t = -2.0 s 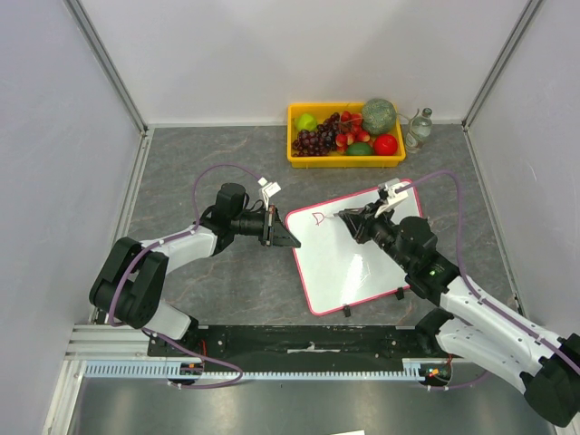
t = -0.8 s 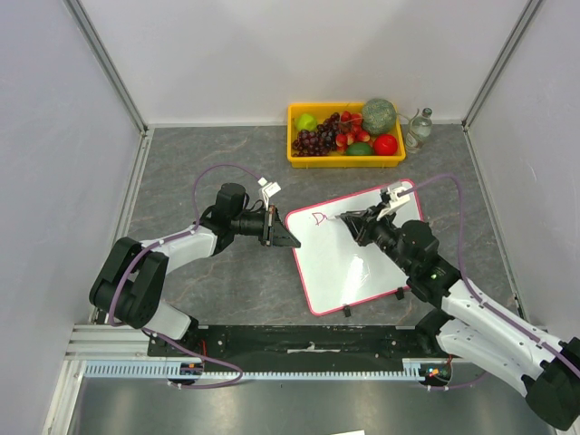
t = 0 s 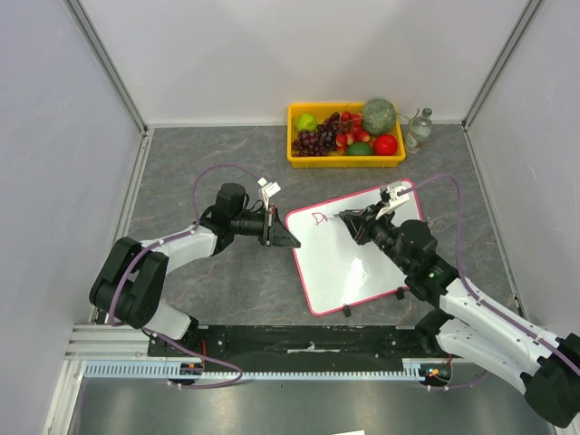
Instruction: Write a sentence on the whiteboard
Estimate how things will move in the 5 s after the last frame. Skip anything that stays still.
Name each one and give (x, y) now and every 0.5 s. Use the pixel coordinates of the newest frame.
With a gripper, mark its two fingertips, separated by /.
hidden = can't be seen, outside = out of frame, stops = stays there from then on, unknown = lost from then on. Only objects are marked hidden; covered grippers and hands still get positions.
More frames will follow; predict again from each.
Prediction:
robot's right gripper: (342, 212)/(345, 211) (345, 208)/(347, 207) (349, 209)/(351, 208) (345, 210)/(348, 209) (346, 210)/(348, 210) (349, 209)/(352, 209) (347, 207)/(349, 206) (347, 212)/(349, 211) (349, 214)/(351, 213) (349, 213)/(352, 212) (354, 207)/(356, 206)

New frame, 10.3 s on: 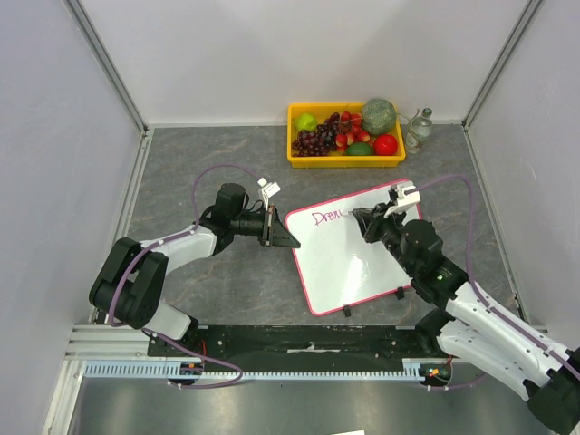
marker pen: (362, 212) (363, 211) (364, 210) (364, 209) (365, 208) (367, 208) (370, 210) (371, 207) (370, 204) (371, 207) (371, 211)
robot's right gripper: (356, 209)/(359, 209) (356, 205)/(358, 204) (360, 206)/(362, 206) (361, 209)/(363, 209) (359, 204)/(362, 203) (363, 205)/(365, 205) (365, 209)/(367, 209) (368, 202)/(370, 201) (366, 200)/(369, 200) (365, 204)/(368, 204) (367, 207)/(369, 207)

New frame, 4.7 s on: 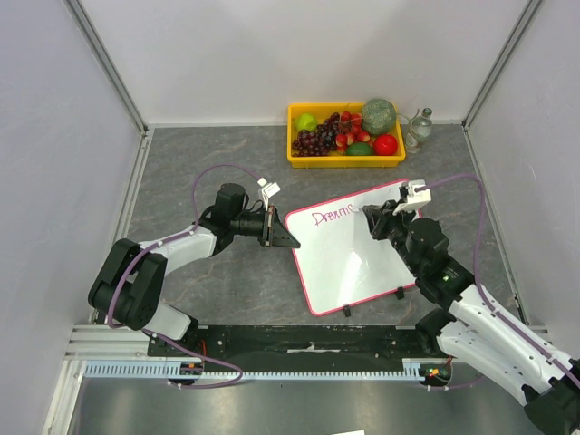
marker pen: (372, 209) (371, 211) (376, 209) (368, 207) (361, 199) stops
robot's left gripper: (299, 245)/(299, 245) (299, 245)/(299, 245) (299, 246)/(299, 246) (298, 245)/(299, 246) (292, 234)/(299, 239) (304, 245)/(311, 246) (314, 246)/(314, 246) (311, 244)/(311, 244) (306, 249)/(306, 249) (303, 250)/(303, 250) (317, 249)/(317, 249)
robot's right gripper: (367, 206)/(369, 206) (365, 208)/(368, 208) (369, 206)/(371, 205) (358, 205)/(360, 204) (359, 197)/(361, 196) stops

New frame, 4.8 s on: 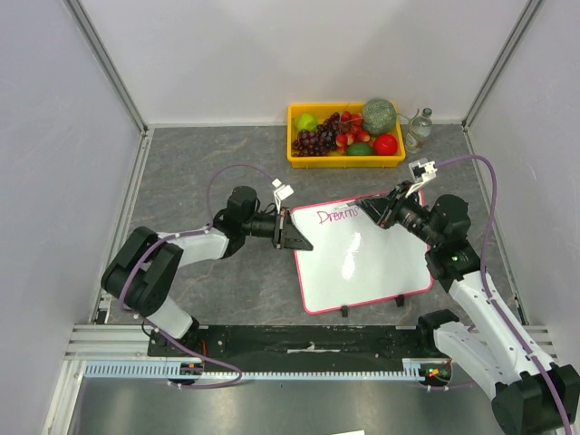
robot's left gripper: (312, 248)/(312, 248) (314, 258)/(316, 261) (287, 243)/(300, 249) (308, 295)/(329, 308) (336, 318)/(354, 327) (339, 321)/(355, 326) (344, 320)/(356, 323) (345, 320)/(357, 322) (345, 319)/(358, 322) (332, 311)/(345, 314) (339, 306)/(345, 307)

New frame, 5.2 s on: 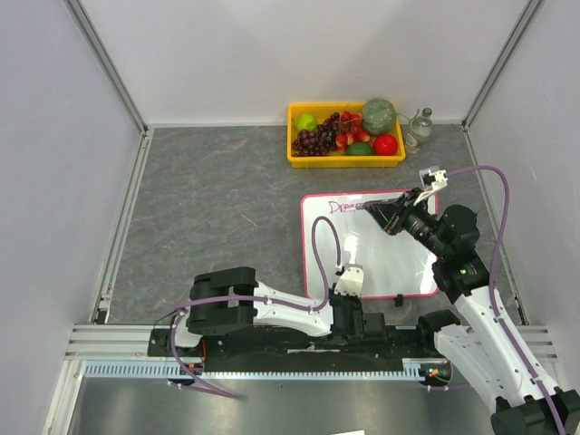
pink-framed whiteboard: (370, 245) (362, 250) (351, 254) (335, 258) stops
marker pen: (367, 207) (367, 207) (367, 207) (367, 207) (367, 207) (366, 208) (365, 208) (366, 210) (366, 213) (367, 215) (354, 217)
robot's left gripper: (340, 303)/(343, 303) (329, 302)/(332, 302) (310, 311)/(313, 311) (300, 316)/(304, 316) (284, 330)/(310, 332) (302, 311)/(330, 320) (271, 232)/(295, 231) (242, 240)/(258, 233) (251, 240)/(262, 237) (269, 245)/(279, 244) (277, 244)/(281, 246)

